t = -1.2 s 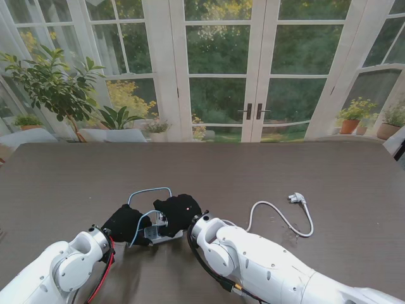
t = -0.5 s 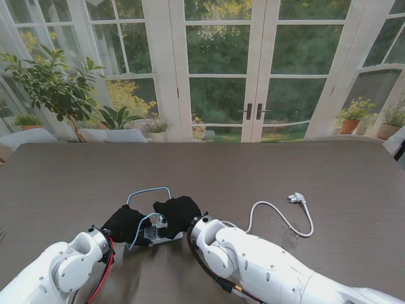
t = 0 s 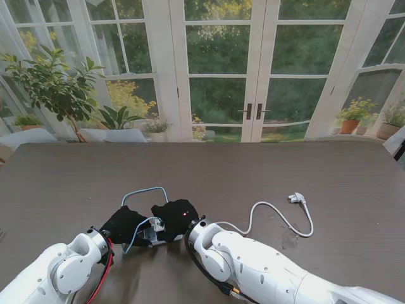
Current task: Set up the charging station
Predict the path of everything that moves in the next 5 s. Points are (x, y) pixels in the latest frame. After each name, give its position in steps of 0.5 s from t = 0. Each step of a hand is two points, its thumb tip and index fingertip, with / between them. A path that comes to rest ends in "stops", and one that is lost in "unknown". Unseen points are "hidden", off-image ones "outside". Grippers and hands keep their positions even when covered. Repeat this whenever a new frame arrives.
right robot hand: (158, 235)/(154, 213) (158, 235)/(153, 213) (159, 242)/(151, 212) (172, 238)/(164, 215) (180, 238)/(173, 220) (179, 240)/(171, 223) (178, 240)/(171, 224) (178, 242)/(170, 226) (181, 241)/(171, 226) (182, 238)/(171, 227) (182, 236)/(171, 227)

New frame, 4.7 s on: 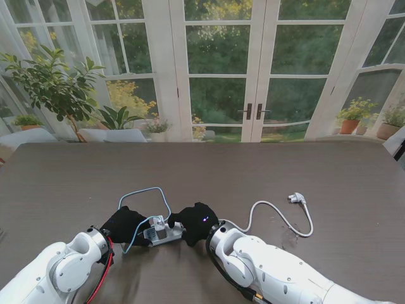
left robot hand: (151, 244)/(151, 226) (151, 244)/(151, 226) (151, 244)/(151, 226) (151, 244)/(150, 226) (151, 244)/(150, 226) (151, 244)/(150, 226) (151, 244)/(149, 226) (151, 242)/(149, 227) (151, 237)/(148, 222) (149, 223)/(147, 206) (146, 205)/(144, 186)
right robot hand: (183, 237)/(171, 227) (182, 236)/(171, 227) (181, 236)/(173, 228) (180, 236)/(173, 228) (178, 237)/(172, 229) (176, 238)/(172, 229) (176, 239)/(172, 229) (176, 235)/(174, 221) (180, 220)/(180, 202) (191, 204)/(192, 187) (205, 194)/(205, 178)

